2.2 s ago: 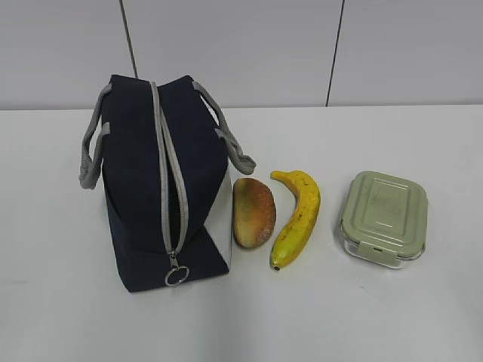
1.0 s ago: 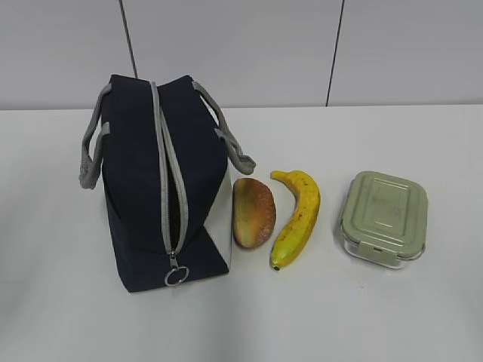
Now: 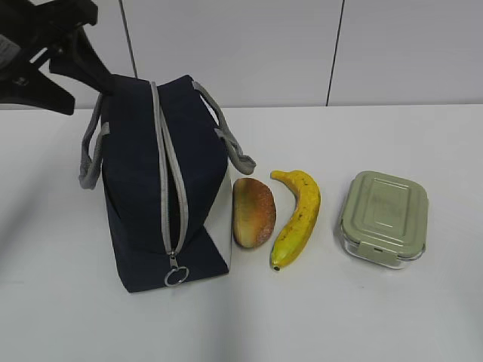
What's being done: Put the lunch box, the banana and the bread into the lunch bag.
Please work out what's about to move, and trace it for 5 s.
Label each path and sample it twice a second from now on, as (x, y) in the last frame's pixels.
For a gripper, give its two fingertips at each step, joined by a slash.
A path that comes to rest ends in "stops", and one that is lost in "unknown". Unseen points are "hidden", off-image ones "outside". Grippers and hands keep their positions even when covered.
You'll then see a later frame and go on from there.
navy lunch bag: (165, 183) (165, 183) (166, 180) (169, 174) (167, 177) stops
robot's left gripper: (75, 107)/(108, 91) (100, 122)/(132, 110) (117, 126)/(123, 124) (124, 117)/(124, 117) (124, 120)/(125, 120) (124, 120)/(125, 120) (123, 123)/(124, 123) stops
robot's right gripper: outside outside outside outside outside outside (459, 253)/outside (414, 214)/(447, 224) (417, 208)/(444, 224) (404, 224)/(427, 241) (403, 221)/(426, 238)

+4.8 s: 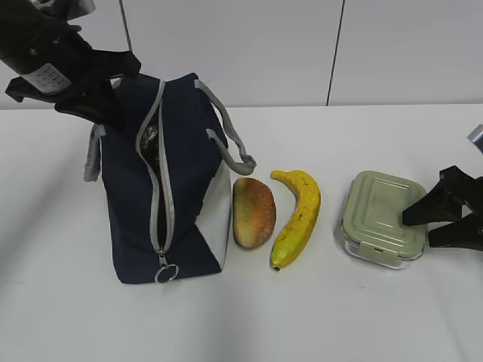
navy lunch bag: (165, 179) (165, 179) (165, 179) (165, 179) (165, 179) (167, 178) (175, 174) stops
green-lidded lunch box: (383, 219) (383, 218) (383, 218) (381, 211) (371, 176) (351, 137) (293, 78) (236, 83) (212, 117) (205, 145) (185, 144)
robot's left gripper: (123, 125)/(123, 125) (123, 125)/(123, 125) (123, 125)/(123, 125) (123, 125)/(123, 125) (123, 125)/(123, 125) (123, 125)/(123, 125) (145, 118)/(145, 118) (162, 109)/(162, 109) (159, 111)/(159, 111) (155, 114)/(155, 114) (153, 115)/(153, 115)
robot's right gripper: (404, 224)/(427, 240) (403, 214)/(429, 234) (392, 217)/(417, 244) (391, 212)/(411, 232) (388, 206)/(403, 224) (373, 133)/(380, 154) (294, 63)/(302, 88) (259, 66)/(271, 92) (234, 130)/(250, 148) (225, 142)/(244, 158) (189, 124)/(209, 138)

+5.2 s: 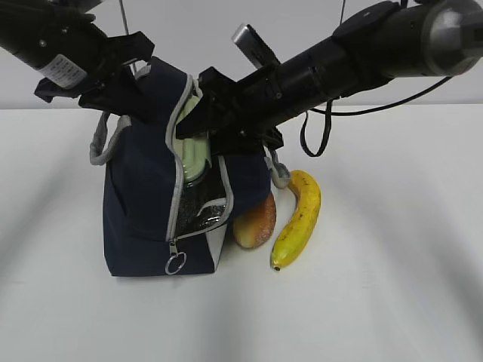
green-lidded lunch box: (177, 139) (174, 169) (174, 179) (174, 191) (173, 198) stops
robot's left gripper: (152, 116)/(152, 116) (152, 116)/(152, 116) (153, 116)/(153, 116) (148, 120)/(148, 120) (142, 124)/(142, 124) (139, 127)/(139, 127) stops
robot's right gripper: (178, 134)/(199, 148) (178, 172)/(198, 184) (179, 176)/(202, 189) (182, 166)/(207, 182) (199, 83)/(228, 98) (285, 148)/(316, 158) (291, 173)/(322, 184) (300, 205)/(332, 214) (300, 203)/(333, 208) (292, 205)/(324, 210) (293, 209)/(319, 213)

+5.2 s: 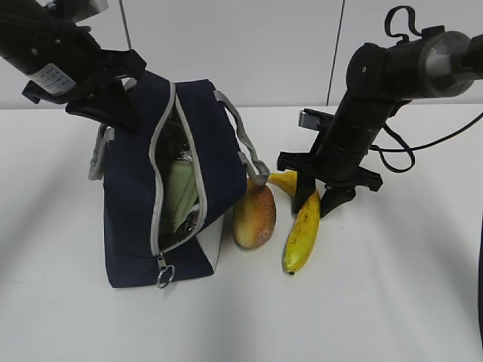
yellow banana: (303, 219) (288, 159) (249, 115) (186, 134) (200, 142) (207, 150) (183, 155) (170, 155) (166, 169) (166, 174) (167, 174)
robot's right gripper: (296, 210)/(316, 213) (306, 168)/(326, 168) (235, 99)/(254, 110) (181, 127)/(201, 140) (213, 149)/(233, 156) (202, 142)/(222, 150) (175, 147)/(195, 156) (159, 147)/(180, 158) (157, 155)/(193, 173) (194, 114)/(232, 121) (260, 167)/(298, 169)

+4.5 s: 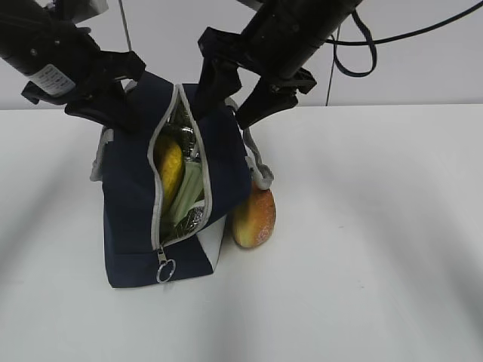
golden bread roll: (254, 213) (254, 213) (254, 213) (254, 213) (254, 213) (250, 214) (251, 216) (243, 160) (235, 98) (194, 122) (184, 144)
robot's right gripper: (196, 114)/(233, 121) (263, 171)/(301, 173) (273, 235)/(310, 240) (248, 222)/(292, 229) (246, 204)/(286, 213) (230, 205)/(267, 215) (236, 212)/(263, 219) (296, 159)/(321, 167) (230, 84)/(250, 108) (181, 110)/(204, 132) (176, 136)/(198, 155)

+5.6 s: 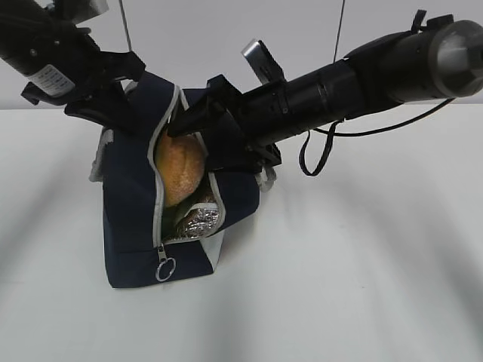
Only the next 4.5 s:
navy lunch bag: (172, 182) (171, 181) (171, 181) (171, 181) (171, 179) (213, 172) (251, 156) (267, 149) (257, 159) (246, 169)
green-lidded lunch box: (168, 204) (168, 204) (168, 204) (168, 204) (171, 202) (214, 201) (252, 192) (268, 185) (257, 196) (243, 201)
yellow banana: hidden hidden hidden hidden hidden hidden (254, 146) (259, 148) hidden (246, 164)
golden bread roll: (178, 166) (183, 167) (183, 167) (183, 167) (185, 164) (222, 164) (256, 159) (272, 159) (267, 167) (254, 180)
robot's left gripper: (137, 130)/(137, 130) (137, 130)/(137, 130) (137, 130)/(137, 130) (137, 129)/(137, 129) (139, 128)/(139, 128) (175, 122)/(175, 122) (221, 107)/(221, 107) (234, 100)/(234, 100) (232, 93)/(232, 93) (221, 104)/(243, 98)
robot's right gripper: (169, 136)/(202, 164) (183, 90)/(210, 117) (226, 106)/(252, 121) (218, 137)/(243, 149) (226, 150)/(229, 152) (242, 126)/(242, 126) (291, 98)/(291, 98) (299, 97)/(300, 97) (295, 120)/(295, 120) (280, 116)/(302, 121)

